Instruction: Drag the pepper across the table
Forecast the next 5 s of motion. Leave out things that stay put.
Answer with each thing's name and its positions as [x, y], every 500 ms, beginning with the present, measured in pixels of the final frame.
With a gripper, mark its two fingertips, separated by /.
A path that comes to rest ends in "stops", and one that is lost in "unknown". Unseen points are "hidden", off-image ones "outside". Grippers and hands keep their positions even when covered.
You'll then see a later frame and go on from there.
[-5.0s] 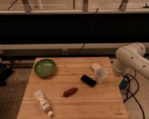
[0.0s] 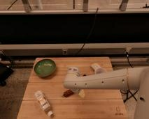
red pepper: [70, 92] [70, 93] [71, 93] [71, 93] [71, 94] [71, 94] [71, 94] [72, 95] [72, 95] stops
robot's right gripper: [83, 97]/[71, 86] [82, 98]/[69, 89] [82, 98]/[68, 91] [82, 98]/[68, 92] [82, 98]/[67, 93] [82, 98]/[67, 94] [82, 98]/[67, 96] [82, 98]/[67, 97] [83, 97]/[67, 97] stops

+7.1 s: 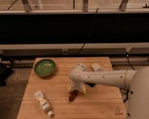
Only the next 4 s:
red pepper: [74, 96] [74, 97] [74, 97] [73, 96] [72, 95] [70, 92] [68, 90] [67, 86] [67, 84]
robot's right gripper: [82, 94]/[70, 93] [78, 93]/[74, 93] [75, 92]/[74, 92] [74, 91]/[73, 91] [73, 89]/[72, 89] [71, 87]/[70, 87] [68, 84]/[68, 85] [67, 81]/[66, 81] [67, 77]/[66, 78]

